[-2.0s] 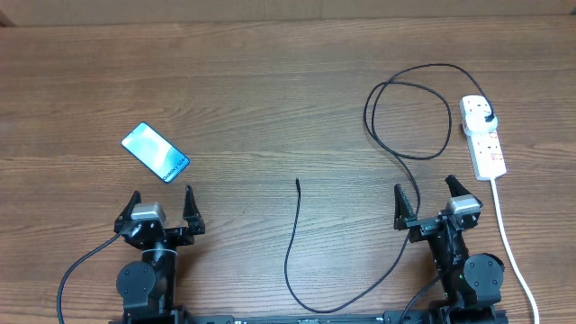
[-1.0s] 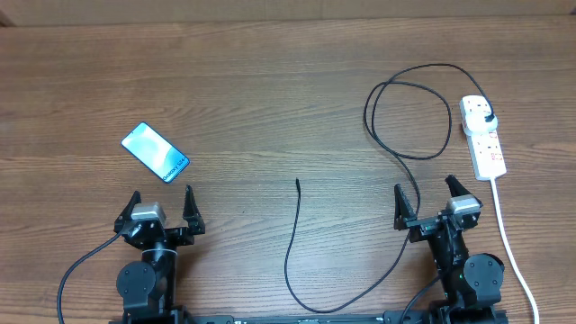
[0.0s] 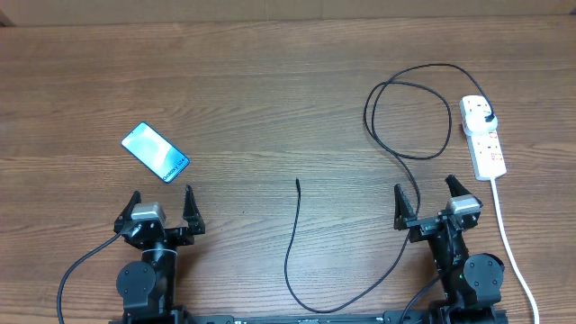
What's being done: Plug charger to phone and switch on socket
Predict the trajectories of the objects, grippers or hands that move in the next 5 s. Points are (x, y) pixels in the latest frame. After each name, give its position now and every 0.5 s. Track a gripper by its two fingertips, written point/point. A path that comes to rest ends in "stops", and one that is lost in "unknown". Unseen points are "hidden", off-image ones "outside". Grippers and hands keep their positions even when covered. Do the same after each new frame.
robot's left gripper: (140, 193)/(188, 188) (140, 193)/(188, 188) (140, 193)/(188, 188) (140, 193)/(188, 188) (140, 193)/(188, 188) (140, 197)/(188, 192) (127, 191)/(177, 182) (121, 163)/(171, 150) (118, 144)/(168, 128) (119, 162)/(166, 141) (123, 157)/(166, 132)

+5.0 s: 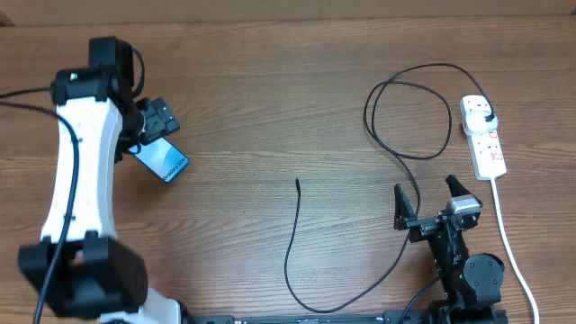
robot's left gripper: (123, 157)/(166, 133) (128, 158)/(166, 133) (134, 157)/(171, 132) (133, 153)/(169, 128) (129, 162)/(162, 134) (130, 164)/(163, 135) (139, 162)/(172, 136) (141, 167)/(174, 143) stops

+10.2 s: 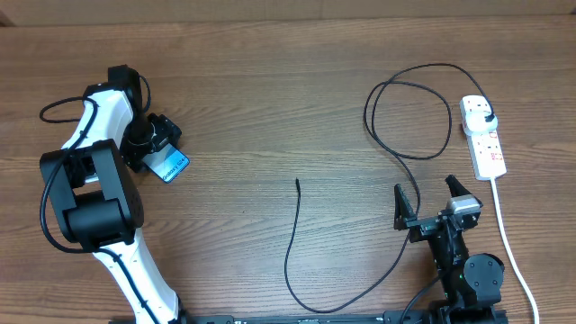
blue-screen smartphone: (156, 152) (156, 153) (156, 153) (156, 153) (156, 153) (156, 153) (156, 153) (156, 155) (164, 150) (175, 141) (206, 124)
robot's left gripper: (147, 169)/(173, 145) (148, 170)/(174, 147) (150, 169)/(172, 148) (150, 169)/(172, 149) (150, 169)/(172, 149) (150, 169)/(172, 149) (150, 169)/(172, 149) (151, 172)/(173, 152) (146, 161)/(169, 141) (169, 155)/(188, 132) (208, 136)/(216, 106)

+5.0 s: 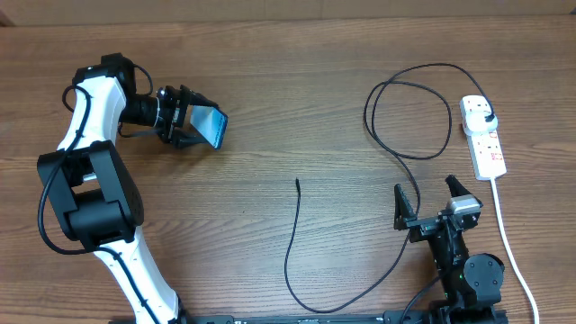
blue-screen smartphone: (206, 124) (218, 122) (223, 125) (228, 126) stops
robot's left gripper: (208, 136)/(216, 106) (220, 137)/(221, 103) (221, 144)/(223, 110) (229, 143)/(231, 108) stops

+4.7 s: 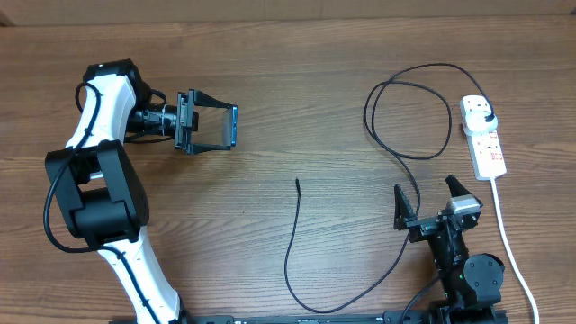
blue-screen smartphone: (230, 126) (230, 126) (229, 127) (229, 134) (234, 139) (243, 140) (246, 140) (244, 142) (241, 148) (260, 151) (279, 154)
robot's left gripper: (230, 143)/(232, 108) (230, 143)/(232, 108) (229, 144)/(232, 109) (227, 151)/(232, 117) (234, 154)/(242, 121) (244, 156)/(254, 123) (244, 155)/(254, 123) (242, 157)/(253, 125) (237, 162)/(249, 132) (258, 161)/(272, 133) (286, 165)/(300, 137)
robot's right gripper: (398, 187)/(446, 177) (398, 187)/(446, 177) (398, 187)/(446, 177) (398, 187)/(446, 177) (398, 187)/(446, 177) (402, 183)/(449, 175) (420, 172)/(471, 164) (382, 135)/(423, 127) (339, 136)/(360, 151) (336, 138)/(355, 161) (315, 151)/(343, 172)

